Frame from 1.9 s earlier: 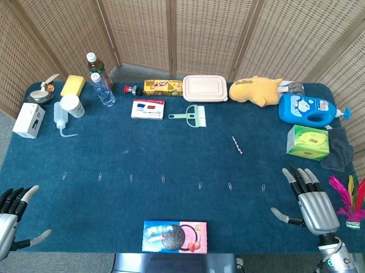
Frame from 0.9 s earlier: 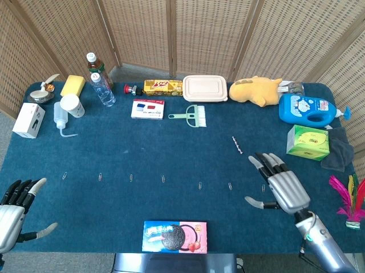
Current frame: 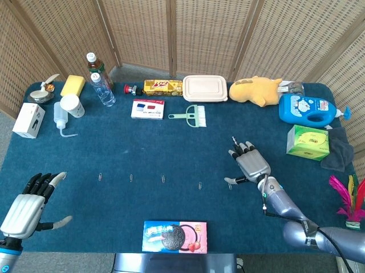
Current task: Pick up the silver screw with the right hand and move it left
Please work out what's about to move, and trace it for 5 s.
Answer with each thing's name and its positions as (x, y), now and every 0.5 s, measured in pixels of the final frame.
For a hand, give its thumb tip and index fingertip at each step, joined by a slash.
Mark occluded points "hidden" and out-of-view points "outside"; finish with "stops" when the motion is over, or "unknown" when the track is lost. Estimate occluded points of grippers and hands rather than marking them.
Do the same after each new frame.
silver screw: (237, 145) (237, 145) (237, 145) (239, 144) (243, 142) (243, 142) (243, 142) (242, 143) (239, 149) (238, 153) hidden
left robot hand: (72, 217)/(66, 173) (72, 218)/(65, 174) (71, 217)/(63, 174) (69, 217)/(61, 174) (69, 217)/(62, 174) (67, 218)/(59, 175) stops
right robot hand: (225, 179)/(229, 151) (226, 175)/(234, 152) (227, 173)/(235, 150) (231, 169)/(240, 148) (239, 164)/(249, 143) (231, 156)/(241, 136) (232, 152)/(243, 132) (231, 154)/(242, 135) (225, 161)/(236, 142) (222, 163)/(233, 142) (212, 156)/(218, 131)

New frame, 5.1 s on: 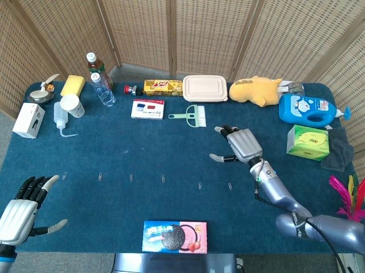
left robot hand: (67, 220)/(58, 176) (68, 220)/(59, 176) (67, 219)/(58, 175) (67, 218)/(58, 175) (66, 217)/(57, 174) (65, 217)/(55, 174) (66, 217)/(56, 174) (66, 218)/(56, 173) (65, 217)/(56, 173) (64, 216)/(54, 172) (63, 216)/(52, 172)
right robot hand: (209, 155)/(215, 129) (217, 152)/(225, 137) (233, 152)/(224, 134) (233, 152)/(230, 148) (233, 153)/(231, 149) (235, 154)/(232, 149) (238, 154)/(234, 150) (239, 155)/(235, 151) (238, 155)/(234, 151) (236, 155)/(233, 152) (235, 156)/(232, 152)

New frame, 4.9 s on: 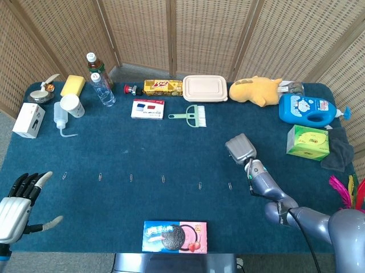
silver screw: (238, 154) (239, 154) (239, 154) (238, 157) (235, 165) (243, 179) (257, 181) (257, 183) (246, 184) (218, 185) (202, 185)
left robot hand: (63, 216)/(52, 172) (62, 216)/(51, 172) (62, 216)/(50, 172) (62, 216)/(50, 172) (64, 217)/(54, 173) (66, 219)/(55, 174) (66, 220)/(55, 175) (66, 220)/(55, 175) (65, 220)/(54, 175) (61, 221)/(49, 176) (54, 223)/(40, 178)
right robot hand: (234, 156)/(232, 152) (235, 156)/(233, 153) (235, 156)/(233, 153) (233, 159)/(231, 156) (231, 167)/(230, 164) (238, 182)/(237, 178) (251, 183)/(250, 179) (252, 184)/(251, 180) (241, 185)/(240, 181) (213, 187)/(211, 183) (196, 187)/(195, 183)

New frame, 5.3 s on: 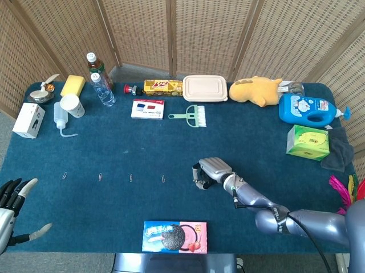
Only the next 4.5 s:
silver screw: (202, 182) (203, 182) (200, 184) (197, 185) (201, 176) (212, 157) (213, 144) (203, 143) stops
metal paper clip: hidden (200, 185) hidden hidden hidden hidden hidden (211, 147) stops
left robot hand: (51, 224)/(37, 179) (53, 223)/(39, 178) (53, 222)/(39, 178) (52, 222)/(39, 177) (55, 221)/(41, 177) (55, 222)/(42, 177) (55, 222)/(41, 178) (55, 223)/(42, 178) (52, 225)/(38, 182) (48, 227)/(33, 185)
right robot hand: (196, 183)/(195, 180) (198, 184)/(198, 180) (195, 186)/(194, 182) (192, 187)/(191, 183) (195, 177)/(195, 173) (206, 158)/(206, 154) (214, 145)/(212, 135) (215, 145)/(213, 121) (237, 154)/(235, 128) (264, 169)/(261, 148)

